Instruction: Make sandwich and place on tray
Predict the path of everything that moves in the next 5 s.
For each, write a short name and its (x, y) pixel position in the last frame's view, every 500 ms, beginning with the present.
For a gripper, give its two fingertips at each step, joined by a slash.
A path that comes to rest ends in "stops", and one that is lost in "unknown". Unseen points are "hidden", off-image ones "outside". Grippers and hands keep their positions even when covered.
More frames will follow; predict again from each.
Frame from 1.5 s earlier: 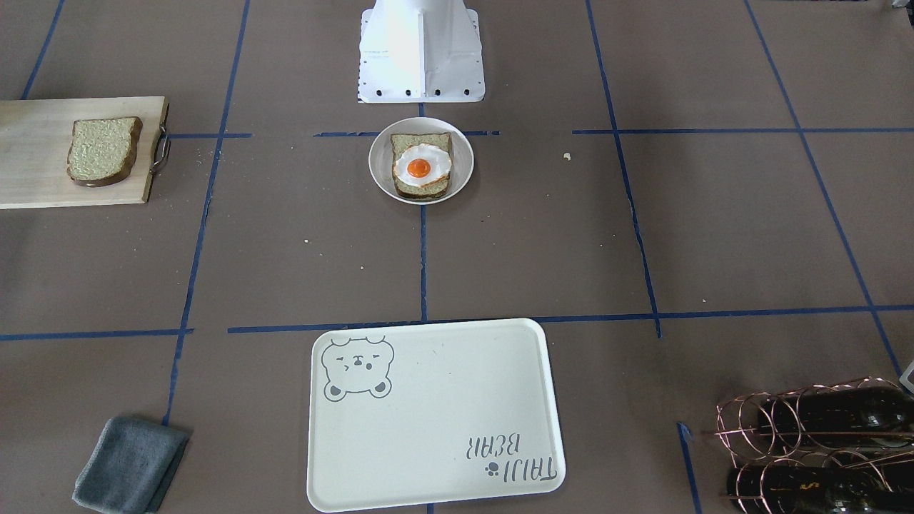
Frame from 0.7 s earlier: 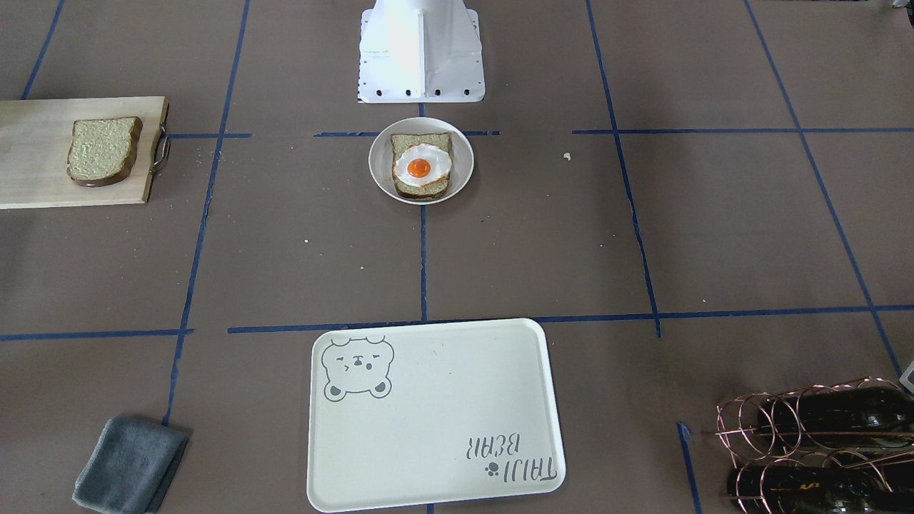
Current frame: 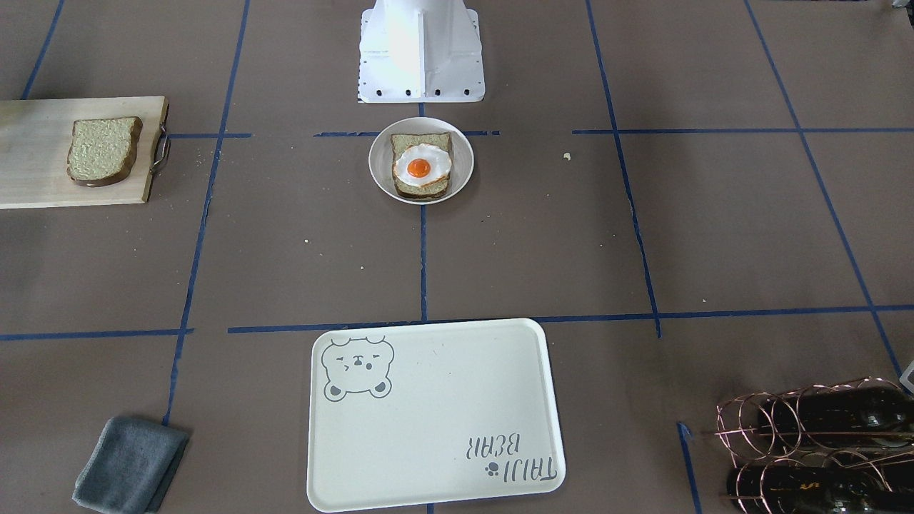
plain bread slice: (104, 150) (104, 150) (104, 150) (104, 150) (105, 150) (106, 149) (107, 148) (112, 146) (121, 143) (181, 152) (283, 173)
robot's right gripper: outside (43, 156)/(1, 174) (76, 152)/(38, 167) (85, 157)/(52, 170) (90, 160)/(65, 170) (85, 163)/(71, 168) (86, 162)/(73, 167) (83, 163)/(80, 164) (94, 157)/(91, 158) (136, 178)/(134, 179) (260, 207)/(258, 209)

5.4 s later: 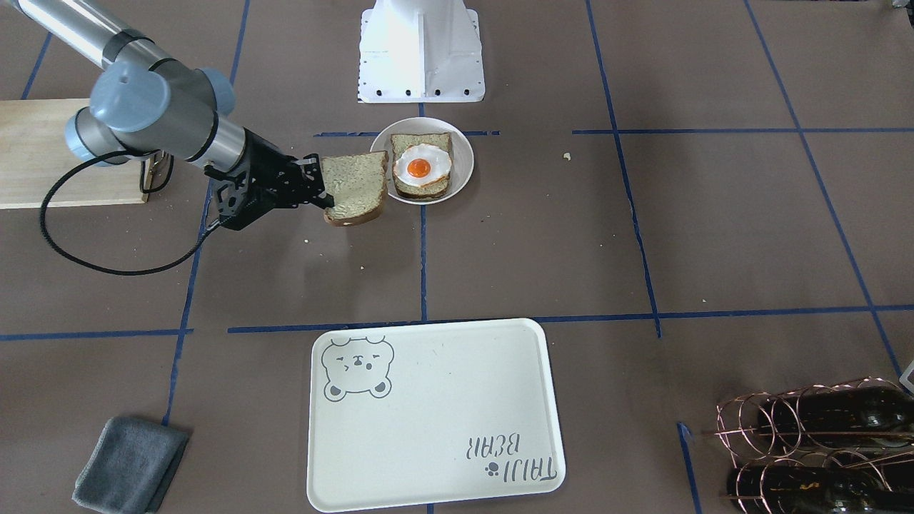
plain bread slice: (354, 187) (378, 175) (401, 163) (413, 157) stops
robot's left gripper: outside outside outside outside outside outside outside (879, 220)/(821, 185) (650, 209)/(601, 180) (517, 173)/(470, 159) (490, 174)/(453, 167)
robot's right gripper: (335, 204)/(333, 206) (377, 181)/(375, 182) (390, 172)/(387, 173) (395, 173)/(393, 174) (394, 178)/(383, 182) (364, 193)/(315, 203) (258, 228)/(199, 243) (82, 240)/(12, 263) outside outside outside

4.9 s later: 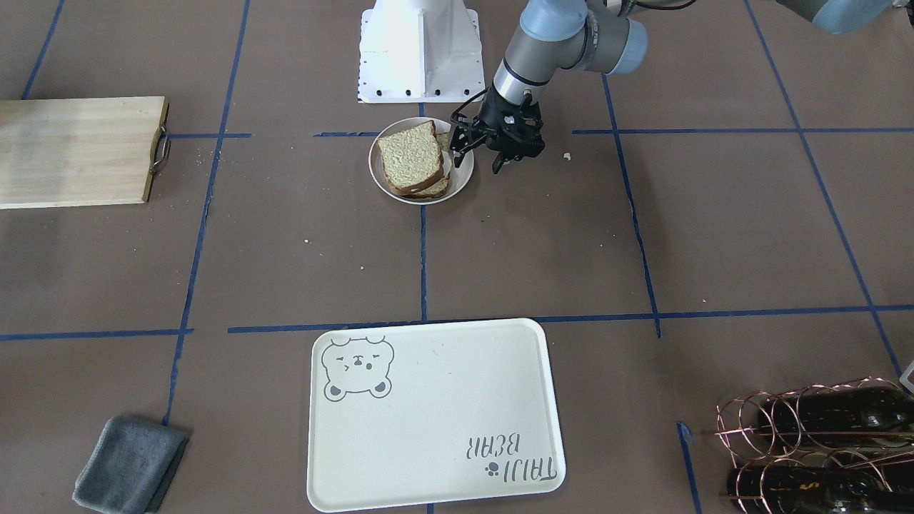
plain bread slice: (410, 157) (411, 160) (411, 163) (403, 161) (401, 168) (415, 207) (424, 289) (431, 393) (428, 412) (419, 408) (417, 407)
round white plate: (421, 160) (421, 162) (420, 164) (415, 163) (412, 169) (426, 210) (436, 290) (444, 391) (442, 411) (433, 408) (430, 407)
bread slice with egg topping: (421, 164) (421, 166) (420, 168) (415, 167) (414, 172) (427, 213) (436, 292) (442, 391) (439, 411) (430, 408) (427, 407)
fried egg: (421, 166) (421, 168) (420, 170) (415, 168) (414, 174) (427, 214) (436, 294) (442, 394) (439, 414) (430, 410) (427, 408)
robot's left gripper: (492, 172)/(452, 164) (480, 175)/(457, 171) (469, 171)/(464, 170) (463, 167)/(461, 166) (462, 171)/(461, 170) (488, 218)/(486, 218) (511, 322)/(509, 322) (510, 392)/(508, 391) (504, 410)/(501, 410) (491, 405)/(484, 404) (521, 400)/(466, 392)

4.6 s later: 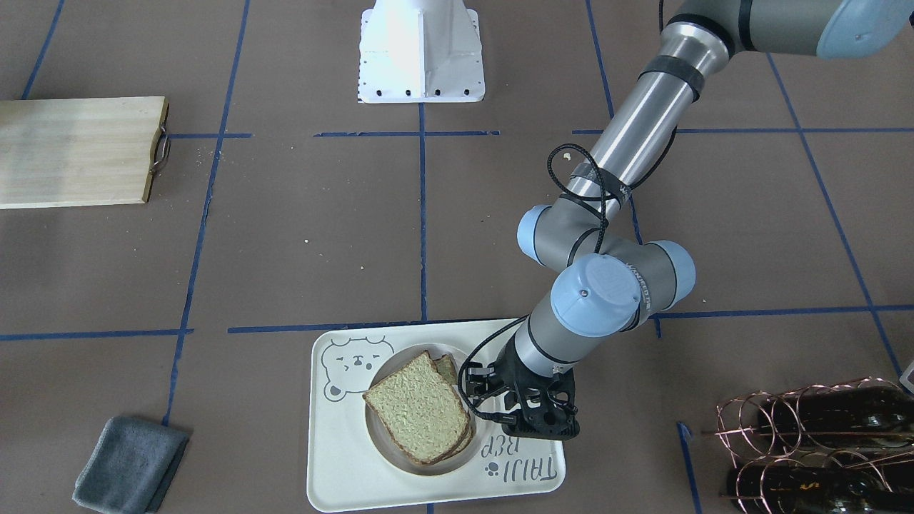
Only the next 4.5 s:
robot's left gripper: (498, 406)/(472, 402) (536, 388)/(478, 378) (648, 325)/(588, 303) (811, 280)/(741, 255) outside/(889, 215) outside outside outside stops

